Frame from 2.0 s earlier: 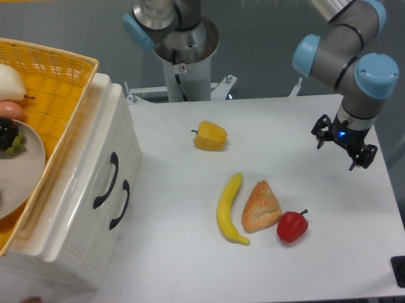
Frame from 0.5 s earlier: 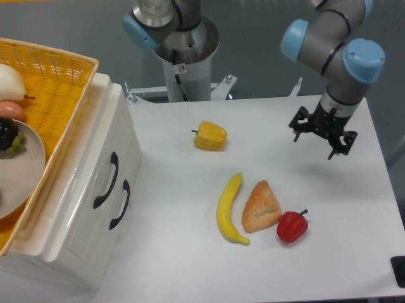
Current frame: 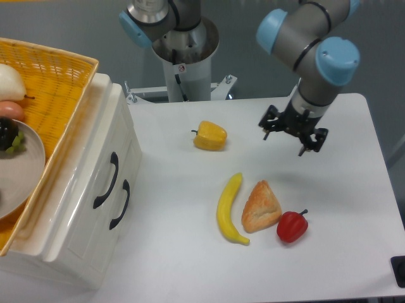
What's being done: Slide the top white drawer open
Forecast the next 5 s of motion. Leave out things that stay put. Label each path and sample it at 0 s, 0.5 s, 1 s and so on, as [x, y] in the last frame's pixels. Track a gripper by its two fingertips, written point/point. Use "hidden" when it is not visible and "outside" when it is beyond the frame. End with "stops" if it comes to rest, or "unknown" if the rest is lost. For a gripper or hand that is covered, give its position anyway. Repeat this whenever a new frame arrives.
gripper: [296, 152]/[264, 137] [263, 153]/[230, 140] [217, 163]/[183, 151] [197, 173]/[161, 160] [163, 180]/[128, 165] [151, 182]/[116, 168] [151, 188]/[115, 174] [145, 190]/[110, 177] [144, 190]/[109, 177] [134, 188]/[107, 177] [128, 186]/[103, 177]

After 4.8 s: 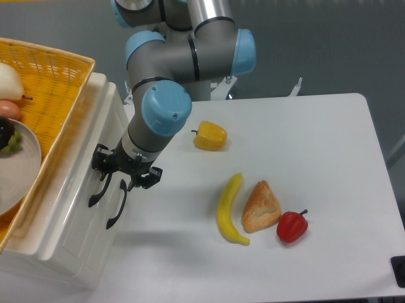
top white drawer: [44, 176] [43, 176] [43, 176] [43, 176] [43, 176] [44, 176] [46, 177] [46, 177] [56, 178] [74, 179] [92, 180]
gripper: [129, 186]/[103, 176] [125, 185]/[103, 177] [123, 183]/[105, 175] [122, 183]/[105, 176] [122, 183]/[105, 176] [119, 182]/[106, 177] [117, 182]/[108, 178] [115, 180]/[111, 179] [124, 182]/[120, 180] [141, 184]/[138, 183] [162, 185]/[158, 184]

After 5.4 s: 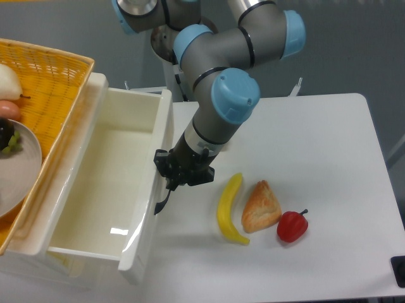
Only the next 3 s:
top white drawer: [103, 181] [118, 181] stops
gripper: [171, 186]/[168, 185] [188, 186]/[184, 185] [195, 187]/[183, 183] [198, 189]/[182, 183] [227, 187]/[206, 181] [305, 174]/[272, 169] [340, 160]/[304, 159]

